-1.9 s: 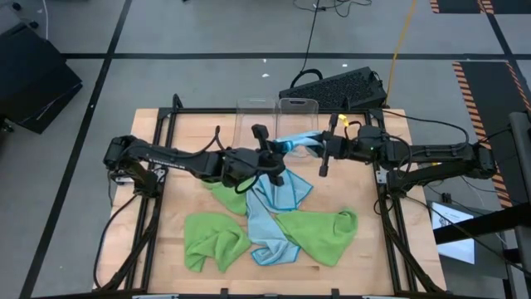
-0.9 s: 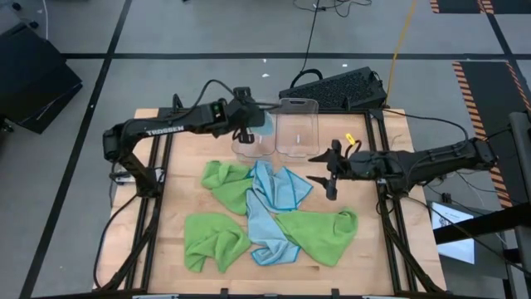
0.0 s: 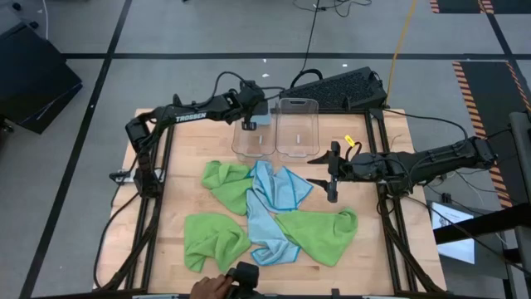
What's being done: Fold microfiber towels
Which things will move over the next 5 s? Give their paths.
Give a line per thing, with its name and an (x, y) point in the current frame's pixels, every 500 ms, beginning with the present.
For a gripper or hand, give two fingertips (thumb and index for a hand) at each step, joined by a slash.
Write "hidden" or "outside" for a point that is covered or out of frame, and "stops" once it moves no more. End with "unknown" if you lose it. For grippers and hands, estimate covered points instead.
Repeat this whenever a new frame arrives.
folded blue microfiber towel: (261, 115) (260, 115) (259, 122) (258, 130) (257, 134) (257, 136) (257, 137) stops
human hand: (231, 280)/(223, 276) (231, 278)/(222, 275) outside outside outside outside outside outside (230, 292)/(223, 290) stops
robot's left gripper: (256, 102)/(256, 103) (255, 99)/(255, 100) (254, 117)/(254, 118) (256, 129)/(256, 130) (256, 132)/(256, 135) (258, 130)/(257, 137) (259, 139)/(259, 144) (261, 129)/(262, 133) (254, 126)/(255, 130) (255, 116)/(257, 120) (259, 121)/(259, 121)

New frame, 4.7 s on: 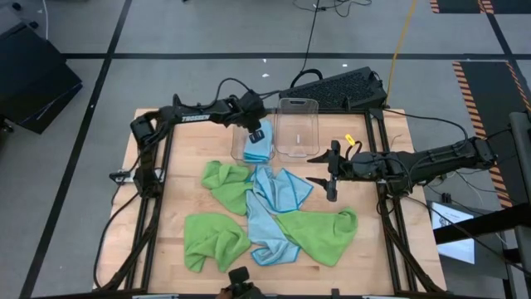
blue microfiber towel: (269, 234) (269, 234) (269, 234) (269, 234) (269, 234) (269, 234) (269, 234) (269, 234) (269, 234) (268, 233) (260, 221)
robot's left gripper: (258, 121)/(260, 125) (259, 123)/(259, 124) (254, 122)/(254, 122) (262, 132)/(262, 132) (267, 200)/(268, 204) (258, 249)/(257, 265) (251, 262)/(251, 279) (253, 254)/(252, 269) (257, 250)/(256, 258) (255, 245)/(255, 245) (257, 204)/(257, 205)
robot's right gripper: (305, 177)/(307, 161) (305, 177)/(307, 161) (306, 177)/(307, 162) (309, 186)/(310, 171) (309, 200)/(309, 185) (312, 210)/(311, 196) (310, 218)/(310, 203) (307, 216)/(308, 203) (307, 213)/(308, 199) (306, 212)/(308, 198) (293, 224)/(293, 208)

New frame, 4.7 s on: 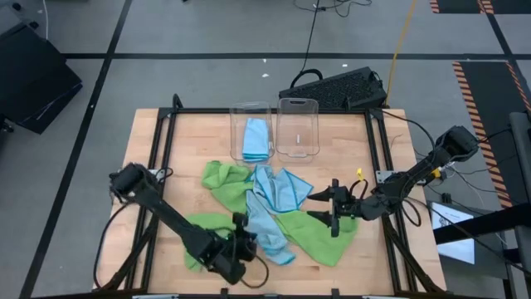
blue microfiber towel: (267, 232) (256, 216) (257, 215) (258, 215) (259, 215) (263, 209) (265, 206) (276, 210) (279, 212) stops
robot's left gripper: (257, 233)/(257, 234) (253, 195)/(253, 196) (255, 192)/(255, 193) (257, 196)/(257, 197) (261, 198)/(261, 199) (259, 194)/(262, 203) (254, 191)/(257, 202) (248, 178)/(251, 184) (254, 196)/(257, 204) (268, 190)/(274, 206) (273, 203)/(274, 205)
robot's right gripper: (306, 212)/(307, 198) (282, 226)/(283, 209) (262, 209)/(266, 194) (257, 199)/(261, 187) (260, 197)/(260, 196) (269, 193)/(269, 192) (282, 192)/(282, 191) (295, 191)/(295, 191) stops

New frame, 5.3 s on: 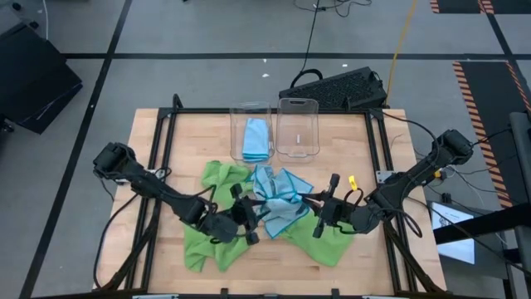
blue microfiber towel: (280, 212) (280, 212) (277, 214) (282, 207) (281, 205) (281, 205) (280, 207) (280, 208) (281, 208) (280, 204) (279, 200)
robot's left gripper: (268, 201)/(271, 210) (268, 206)/(268, 207) (248, 231)/(248, 232) (230, 202)/(234, 212) (245, 200)/(254, 213) (252, 197)/(261, 208) (256, 198)/(261, 204) (258, 201)/(258, 202) (254, 206)/(262, 216) (261, 210)/(264, 214) (257, 202)/(257, 202)
robot's right gripper: (298, 194)/(298, 194) (298, 195)/(298, 194) (300, 189)/(300, 188) (304, 181)/(305, 181) (304, 180)/(305, 180) (304, 180)/(304, 180) (303, 183)/(303, 183) (303, 185)/(303, 185) stops

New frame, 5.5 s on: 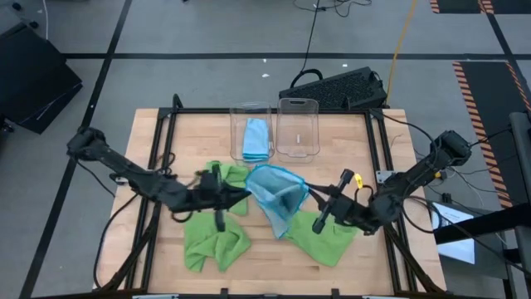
blue microfiber towel: (277, 197) (273, 213) (272, 225) (273, 234) (272, 235) (272, 234) (273, 235) stops
robot's left gripper: (252, 193)/(252, 193) (246, 216)/(246, 216) (263, 226)/(263, 226) (279, 233)/(279, 233) (279, 235)/(279, 236) (278, 236)/(278, 237) (279, 234)/(279, 235) (278, 234)/(278, 235) (279, 234)/(279, 235) (276, 232)/(274, 252) (272, 216)/(271, 237)
robot's right gripper: (304, 185)/(304, 184) (299, 204)/(299, 203) (288, 224)/(288, 224) (286, 231)/(286, 231) (287, 229)/(287, 229) (282, 236)/(283, 234) (275, 241)/(277, 232) (273, 248)/(274, 235) (271, 236)/(272, 231) (279, 239)/(279, 239) (296, 253)/(296, 252)

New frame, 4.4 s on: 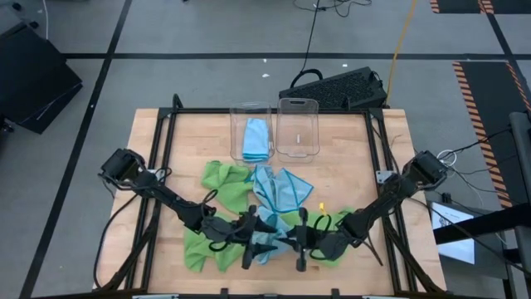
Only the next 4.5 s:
blue microfiber towel: (272, 236) (275, 238) (277, 240) (279, 242) (276, 230) (278, 229) (283, 235) (285, 237) (278, 235) (274, 193)
robot's left gripper: (279, 233)/(278, 249) (269, 218)/(269, 240) (287, 215)/(282, 235) (293, 232)/(290, 238) (285, 208)/(285, 208) (264, 225)/(264, 225) (269, 248)/(269, 248) (263, 254)/(263, 254) (260, 218)/(260, 218) (251, 156)/(251, 156)
robot's right gripper: (275, 238)/(276, 238) (294, 251)/(294, 251) (297, 250)/(297, 250) (297, 249)/(297, 249) (291, 223)/(291, 223) (293, 218)/(293, 217) (290, 233)/(290, 233) (299, 240)/(299, 240) (290, 219)/(290, 219) (281, 153)/(281, 153)

